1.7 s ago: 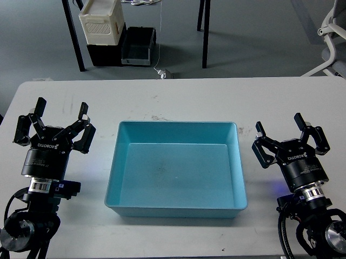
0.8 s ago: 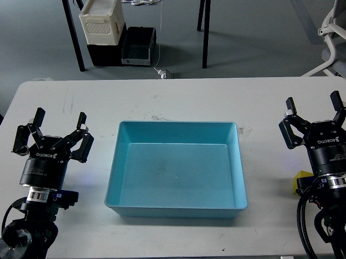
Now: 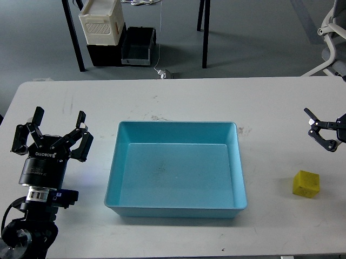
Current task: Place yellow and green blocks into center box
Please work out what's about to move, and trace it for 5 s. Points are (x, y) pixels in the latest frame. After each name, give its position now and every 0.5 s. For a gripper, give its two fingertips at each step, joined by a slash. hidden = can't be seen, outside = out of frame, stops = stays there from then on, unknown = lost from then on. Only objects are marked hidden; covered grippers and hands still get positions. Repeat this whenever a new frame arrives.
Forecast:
yellow block: (306, 184) (306, 184) (306, 184) (306, 184) (306, 184) (305, 183) (301, 180) (260, 141) (218, 157) (199, 170) (195, 175)
robot's left gripper: (45, 108)/(84, 113) (46, 107)/(85, 113) (47, 108)/(85, 113) (48, 109)/(86, 114) (52, 111)/(90, 117) stops
robot's right gripper: (345, 78)/(309, 107) (307, 104)/(308, 136) (297, 153)/(327, 163) (302, 168)/(334, 173) (295, 170)/(326, 177) (296, 179)/(306, 181) (301, 171)/(301, 171) (260, 132)/(260, 132) (210, 149)/(212, 150) (189, 155)/(215, 158) (195, 110)/(219, 128)

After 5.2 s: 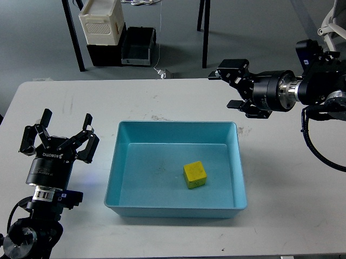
robot's left gripper: (53, 110)/(91, 116) (51, 112)/(88, 117) (52, 110)/(89, 115) (50, 110)/(88, 116) (49, 114)/(87, 119) (43, 113)/(82, 118) (44, 112)/(83, 117) (43, 109)/(81, 113) (35, 95)/(73, 97) (22, 60)/(67, 81) (75, 72)/(85, 107)
robot's right gripper: (210, 79)/(228, 105) outside/(248, 40) outside/(261, 27) outside/(312, 5) outside/(334, 50) outside/(316, 102) (339, 108)/(301, 108) (331, 113)/(294, 114) (331, 116)/(294, 120) (329, 112)/(291, 116) (336, 104)/(296, 109)

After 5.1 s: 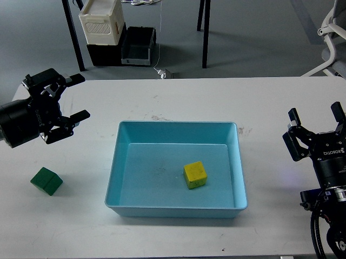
green block: (47, 181) (47, 181) (47, 181) (47, 181) (45, 184) (44, 185) (49, 186) (70, 128) (165, 132) (189, 160) (191, 169)
robot's left gripper: (83, 81)/(86, 114) (69, 128)/(46, 138) (60, 173)/(36, 169) (54, 177)/(30, 171) (48, 182)/(23, 175) (52, 179)/(28, 172) (46, 181)/(44, 180) (66, 117)/(66, 117) (170, 126)/(170, 126) (194, 160)/(183, 152) (201, 157)/(179, 143)
robot's right gripper: (336, 103)/(296, 108) (333, 104)/(294, 110) (330, 106)/(291, 111) (326, 107)/(287, 113) (325, 109)/(287, 115) (327, 108)/(288, 114) (328, 108)/(289, 115) (329, 109)/(290, 115) stops

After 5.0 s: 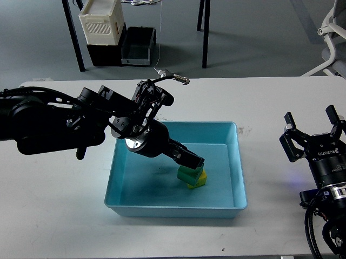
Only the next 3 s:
robot's left gripper: (202, 156)/(180, 142) (220, 78)/(194, 83) outside/(163, 17) outside outside/(36, 75) (15, 119)/(58, 127) (20, 131)/(62, 136)
robot's right gripper: (330, 107)/(291, 112) (328, 107)/(289, 113) (334, 99)/(295, 105) outside/(316, 98) outside/(317, 116) (330, 127)/(290, 131) (307, 129)/(268, 136)

